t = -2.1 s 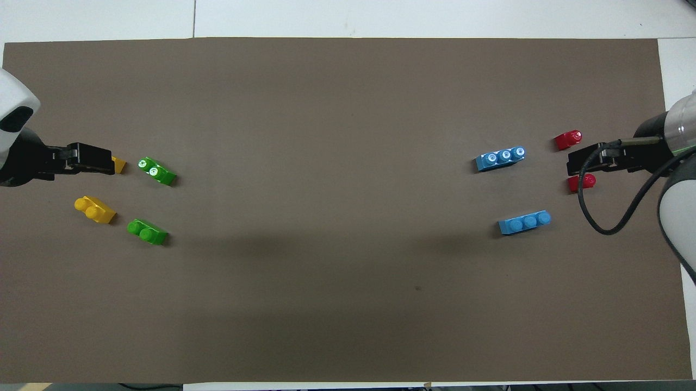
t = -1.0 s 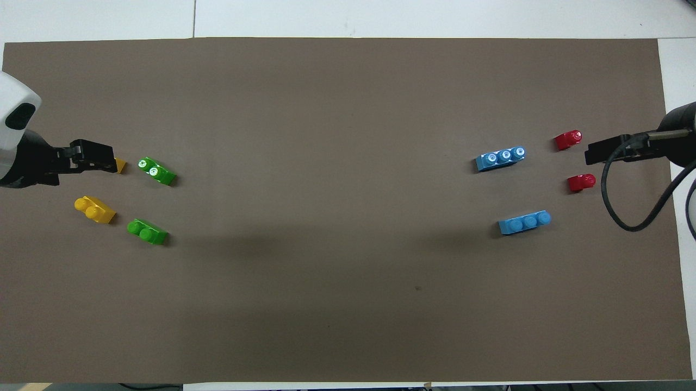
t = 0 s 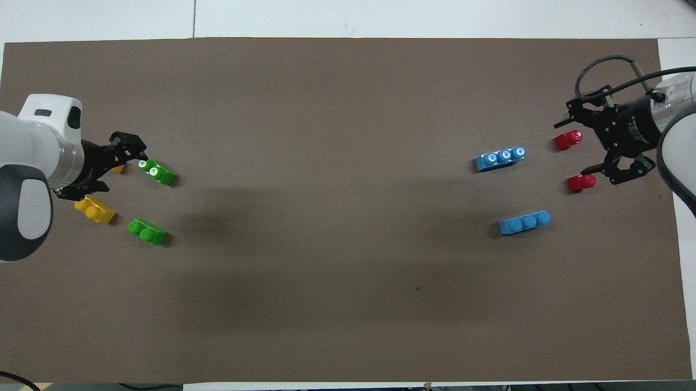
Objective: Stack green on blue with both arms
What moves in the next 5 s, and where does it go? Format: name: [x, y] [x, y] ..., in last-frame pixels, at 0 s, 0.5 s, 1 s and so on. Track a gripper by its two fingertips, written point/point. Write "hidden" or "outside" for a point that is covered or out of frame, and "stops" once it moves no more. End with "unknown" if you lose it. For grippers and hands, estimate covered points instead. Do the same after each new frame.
green toy brick: [157, 171] [157, 171] [157, 171] [157, 171] [157, 171] [157, 171] [158, 173] [156, 163] [166, 139] [208, 139] [256, 149]
long blue toy brick: [500, 159] [500, 159] [500, 159] [500, 159] [500, 159] [501, 159] [502, 163] [490, 155] [443, 138] [399, 142] [377, 153]
robot's left gripper: [141, 156]/[106, 185] [143, 147]/[120, 183] [151, 147]/[132, 182] [157, 149]/[138, 183] [157, 152]/[137, 185] [157, 150]/[139, 183] [158, 159]/[148, 178] [155, 158]/[148, 170] [161, 130]/[155, 144] [200, 126]/[197, 143] [250, 140]/[249, 157]
robot's right gripper: [581, 168]/[558, 125] [547, 155]/[536, 111] [540, 157]/[531, 116] [528, 172]/[516, 135] [527, 181]/[514, 145] [523, 182]/[511, 149] [517, 174]/[511, 157] [517, 156]/[512, 142] [461, 145]/[458, 130] [403, 149]/[402, 134] [388, 163]/[388, 148]

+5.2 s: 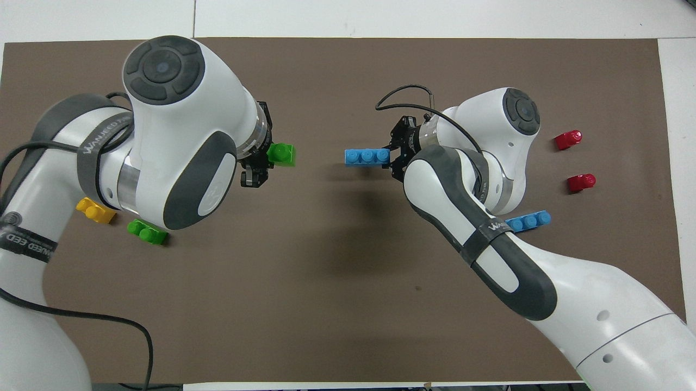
green toy brick: [276, 153] [306, 157] [328, 161] [335, 161] [339, 161] [341, 161] stops
long blue toy brick: [368, 157] [350, 163] stops
robot's left gripper: [268, 146]/[267, 163] [299, 150]/[299, 167] [322, 154]/[323, 169] [328, 151]/[329, 166] [331, 153]/[332, 167] [334, 155]/[334, 169] stops
robot's right gripper: [386, 165]/[385, 151] [369, 169]/[369, 155] stops

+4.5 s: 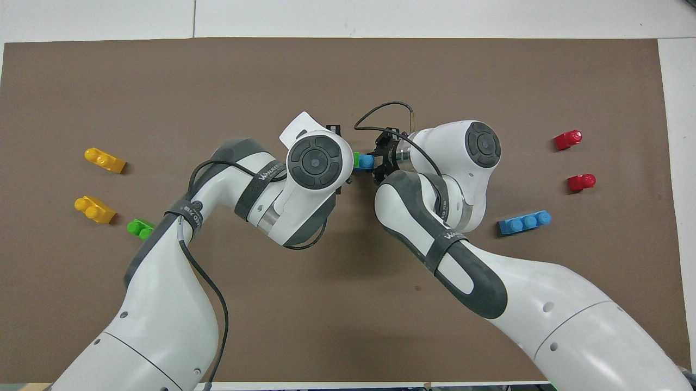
robot's left gripper: [337, 151]/[337, 165] [337, 151]/[337, 165] [337, 152]/[337, 166] [321, 138]/[322, 167] [296, 125]/[298, 170] [249, 120]/[246, 170] [148, 114]/[134, 170] [94, 137]/[43, 171] [84, 170]/[22, 178] [100, 173]/[43, 179] [90, 170]/[33, 178]
robot's right gripper: [370, 169]/[371, 156] [370, 169]/[371, 156] [370, 169]/[371, 156] [373, 179]/[375, 148] [375, 184]/[376, 147] [383, 182]/[385, 146] [458, 175]/[452, 140] [521, 157]/[495, 124] [590, 159]/[544, 141] [630, 178]/[572, 175] [626, 175]/[567, 175]

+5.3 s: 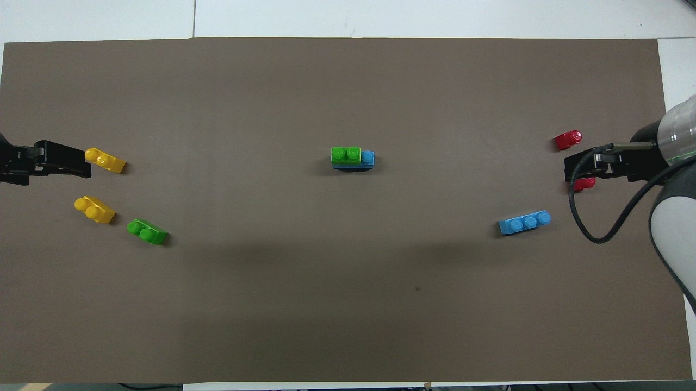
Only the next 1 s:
robot's right gripper: [629, 175]/[570, 175] [644, 175]/[585, 173] [644, 176]/[585, 173]

